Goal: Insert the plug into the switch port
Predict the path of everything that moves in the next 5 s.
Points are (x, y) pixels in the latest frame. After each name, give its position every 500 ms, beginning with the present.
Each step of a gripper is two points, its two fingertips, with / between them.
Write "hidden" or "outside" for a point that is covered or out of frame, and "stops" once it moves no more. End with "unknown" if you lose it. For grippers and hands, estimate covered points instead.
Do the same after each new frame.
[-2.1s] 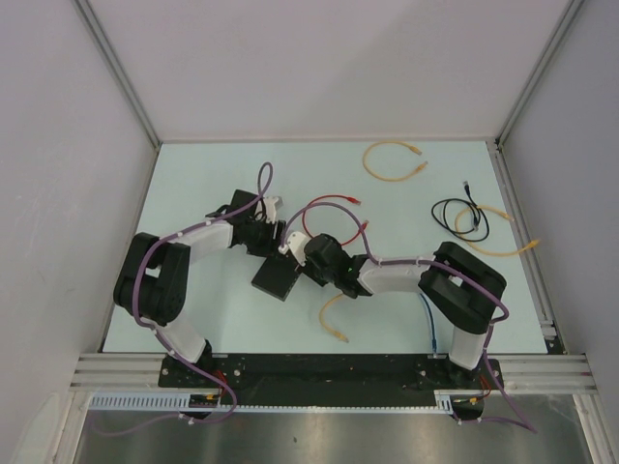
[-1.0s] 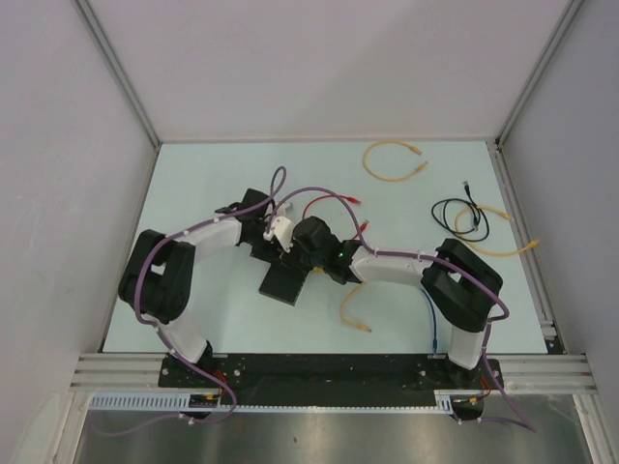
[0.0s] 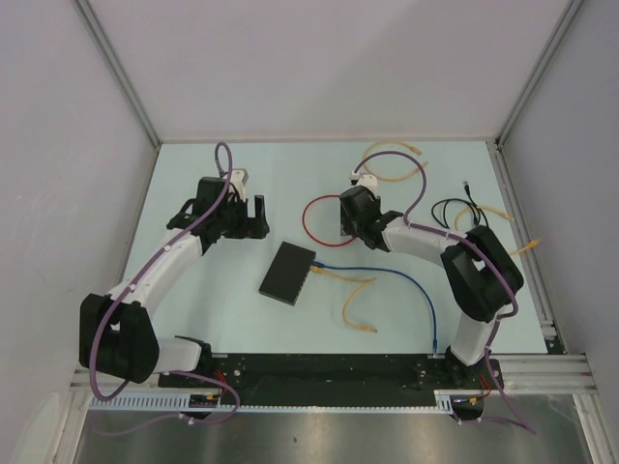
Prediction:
red ethernet cable: (331, 220) (330, 221) (333, 218) (358, 231) (384, 245) (383, 246) (385, 247) (405, 262) (403, 261) (406, 255) (412, 247)
robot's left gripper: (237, 228)/(267, 229) (241, 229)/(270, 230) (247, 228)/(275, 228) (278, 229)/(299, 221) (304, 242)/(325, 233) (265, 234)/(293, 234) (252, 245)/(281, 250) (251, 249)/(280, 256) stops
robot's right gripper: (348, 225)/(366, 224) (358, 228)/(359, 228) (368, 203)/(368, 203) (383, 188)/(383, 188) (383, 207)/(390, 207) (356, 251)/(366, 250) (356, 251)/(357, 251) (374, 265)/(385, 260) (370, 236)/(386, 239) (383, 232)/(393, 237) (389, 229)/(389, 229)

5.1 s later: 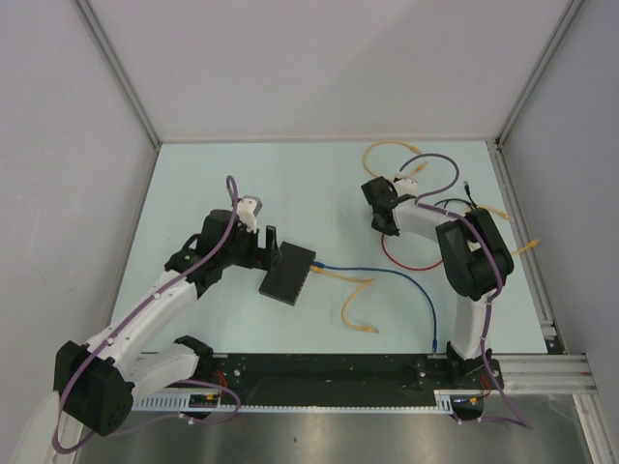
red ethernet cable: (413, 246) (391, 242) (359, 247) (350, 252) (348, 256) (347, 257) (347, 254) (349, 257) (352, 261) (348, 258) (346, 257)
robot's left gripper: (250, 248)/(279, 255) (261, 249)/(288, 254) (277, 252)/(296, 242) (299, 249)/(310, 242) (313, 247)/(313, 247) (312, 245)/(312, 245) (313, 244)/(313, 244) (296, 245)/(308, 240) (268, 238)/(292, 237) (272, 252)/(293, 253) (277, 255)/(295, 257)
robot's right gripper: (388, 229)/(388, 229) (346, 237)/(346, 237) (327, 251)/(327, 251) (318, 257)/(318, 257) (318, 258)/(324, 253) (314, 258)/(320, 251) (314, 258)/(316, 256) (321, 266)/(322, 264) (325, 292)/(326, 290) (321, 281)/(322, 279) (318, 280)/(319, 277)

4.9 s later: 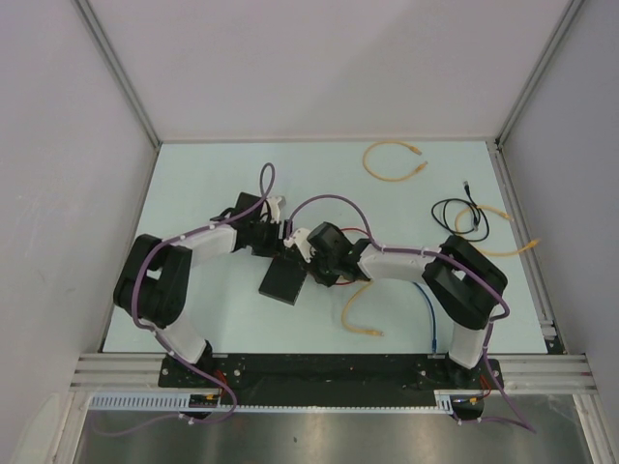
robot's right gripper: (318, 280)/(319, 278) (318, 280)/(319, 277) (321, 278)/(322, 276) (319, 279)/(321, 277) (318, 278)/(319, 276) (316, 278)/(318, 276) (315, 279)/(317, 277) (313, 281)/(314, 279) (311, 289)/(319, 278) (307, 272)/(317, 260) (318, 280)/(324, 273)

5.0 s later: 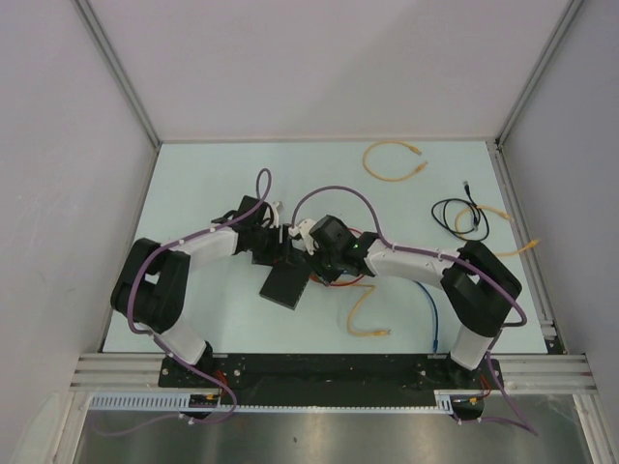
robot's left gripper: (277, 264)/(296, 263) (277, 265)/(296, 264) (278, 265)/(296, 264) (280, 266)/(297, 265) (281, 266)/(299, 266) (283, 265)/(300, 266) (273, 256)/(293, 256) (255, 238)/(284, 239) (234, 243)/(265, 247) (231, 240)/(262, 242) (229, 240)/(260, 242)
robot's right gripper: (318, 279)/(324, 272) (322, 285)/(325, 280) (322, 282)/(322, 282) (322, 283)/(322, 283) (321, 280)/(321, 280) (320, 284)/(320, 284) (305, 286)/(309, 281) (346, 219)/(368, 212) (411, 177)/(430, 188) (402, 170)/(416, 182) (410, 166)/(412, 170)

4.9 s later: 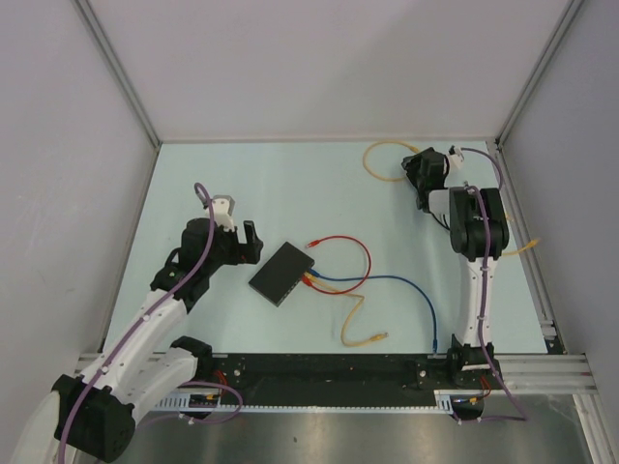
curled yellow ethernet cable: (391, 161) (384, 168) (342, 233) (304, 294) (298, 308) (297, 308) (297, 309) (300, 309) stops
robot's left gripper: (229, 240)/(260, 242) (229, 240)/(260, 242) (232, 235)/(262, 239) (253, 219)/(279, 227) (283, 248)/(296, 251) (294, 251)/(294, 251) (287, 252)/(287, 252) stops
robot's right gripper: (408, 160)/(415, 171) (409, 162)/(409, 162) (396, 121)/(396, 121) (299, 257)/(299, 257) (292, 272)/(292, 272) (292, 275)/(292, 275) (281, 283)/(294, 269) (289, 275)/(299, 263) (292, 263)/(292, 263) (295, 266)/(295, 265) (296, 268)/(296, 267)

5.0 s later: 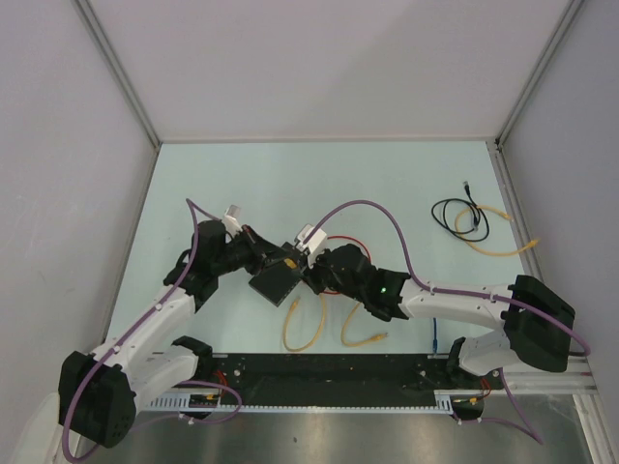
curled yellow ethernet cable: (304, 312) (310, 317) (314, 332) (309, 328) (308, 328) (305, 327) (305, 327) (309, 324) (312, 321) (314, 321) (318, 320)
robot's left gripper: (290, 253)/(290, 253) (267, 246)/(284, 236) (256, 253)/(281, 252) (262, 260)/(286, 260) (264, 262)/(287, 262) (267, 263)/(287, 263) (269, 263)/(288, 263) (271, 263)/(290, 263) (277, 261)/(293, 264) (281, 261)/(297, 265) (268, 259)/(291, 263)
robot's right gripper: (296, 268)/(296, 267) (302, 277)/(302, 277) (311, 296)/(311, 296) (312, 292)/(312, 292) (313, 294)/(313, 294) (311, 292)/(311, 292) (312, 291)/(312, 291) (312, 291)/(312, 291) (316, 284)/(316, 284) (317, 285)/(317, 285) (316, 285)/(331, 274)

